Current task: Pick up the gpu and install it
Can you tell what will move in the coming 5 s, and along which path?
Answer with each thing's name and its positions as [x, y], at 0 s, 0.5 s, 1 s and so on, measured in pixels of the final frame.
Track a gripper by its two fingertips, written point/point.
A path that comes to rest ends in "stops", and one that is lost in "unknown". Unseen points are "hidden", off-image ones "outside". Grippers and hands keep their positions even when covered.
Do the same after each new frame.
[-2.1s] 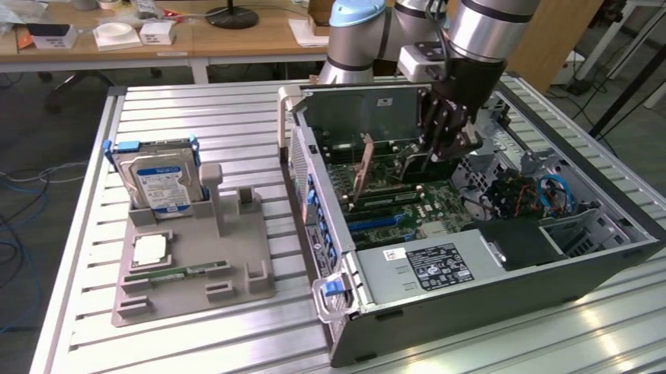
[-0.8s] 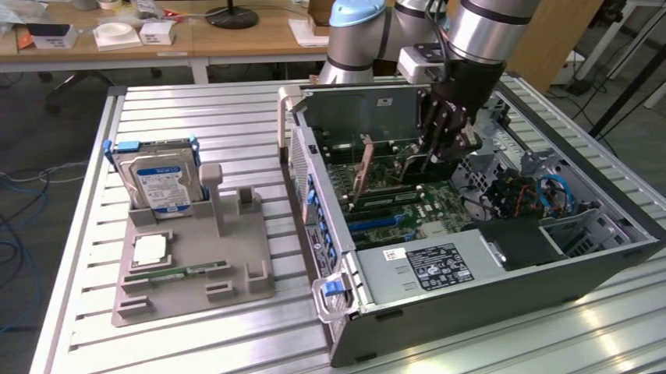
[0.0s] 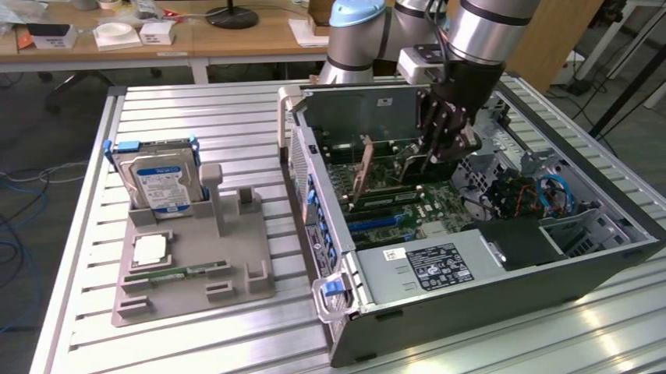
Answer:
graphics card: [406, 175] [405, 177] [403, 179] [402, 182] [402, 184] [401, 185] [400, 186] stops
gripper: [418, 161]/[423, 169] [417, 163]/[421, 171] [415, 166]/[420, 174] [415, 169]/[419, 176] [414, 170]/[419, 178] [414, 172]/[418, 179] stops

